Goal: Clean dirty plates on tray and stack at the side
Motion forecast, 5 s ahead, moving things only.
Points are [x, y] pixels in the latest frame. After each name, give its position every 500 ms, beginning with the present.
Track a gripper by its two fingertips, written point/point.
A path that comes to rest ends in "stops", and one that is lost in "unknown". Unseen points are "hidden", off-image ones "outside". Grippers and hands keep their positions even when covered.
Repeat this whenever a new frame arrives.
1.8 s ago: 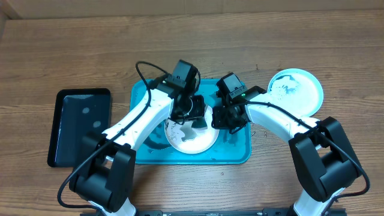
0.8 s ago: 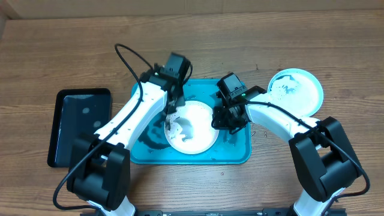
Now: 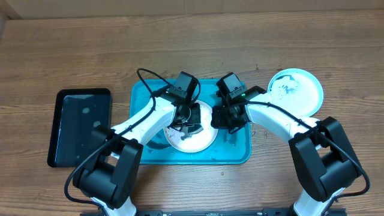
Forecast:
white plate: [190, 126] [187, 126] [190, 127] [191, 127] [194, 120] [197, 110] [199, 90] [191, 82] [184, 85] [202, 82] [268, 73]
green sponge: [193, 127] [174, 122] [179, 117] [184, 134] [168, 125] [148, 109] [115, 114] [102, 122] stops
robot's left gripper: [191, 120]/[191, 120] [164, 116]/[165, 116] [173, 107]/[173, 107] [186, 133]/[186, 133] [157, 126]/[157, 126] [149, 98]/[149, 98] [102, 111]/[102, 111] [97, 117]/[97, 117] stops
robot's right gripper: [217, 125]/[217, 125] [215, 127]/[215, 127] [218, 127]/[218, 127] [218, 126]/[218, 126] [213, 128]/[213, 128] [221, 110]/[221, 110] [229, 77]/[229, 77] [204, 74]/[204, 74] [196, 78]/[196, 78] [223, 70]/[223, 70] [305, 68]/[305, 68]

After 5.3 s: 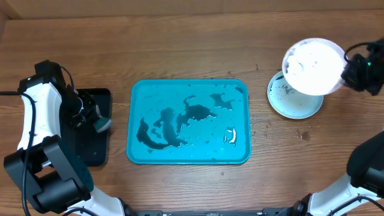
white plate: [314, 67] [302, 92] [296, 93] stops
green sponge: [102, 123] [101, 122] [94, 123] [91, 129] [90, 129] [88, 127] stops
robot's left gripper: [98, 118]/[98, 118] [97, 117]/[97, 117] [89, 119]/[89, 119] [77, 127]/[90, 112] [80, 133]/[95, 114] [97, 107]/[119, 93] [119, 136]/[144, 130] stops
robot's right gripper: [342, 84]/[342, 84] [325, 104]/[328, 108] [290, 100]/[302, 111] [244, 106]/[266, 109] [231, 121]/[257, 111] [279, 166]/[312, 148] [291, 171]/[328, 155] [292, 171]/[329, 155] [294, 180]/[332, 166] [301, 158]/[342, 147] [290, 136]/[327, 131]

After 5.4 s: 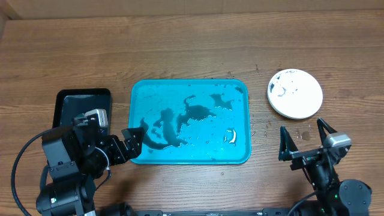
robot's left gripper: [116, 137]/[142, 130] [116, 137]/[142, 130] [116, 137]/[142, 130] [116, 137]/[142, 130] [116, 137]/[142, 130] [116, 137]/[142, 130] [130, 122]/[158, 133] [122, 118]/[153, 128] [115, 124]/[147, 129] [110, 126]/[142, 128] [108, 127]/[139, 127]
robot's right gripper: [282, 127]/[316, 119] [269, 127]/[301, 115] [269, 127]/[300, 119] [272, 125]/[303, 119] stops

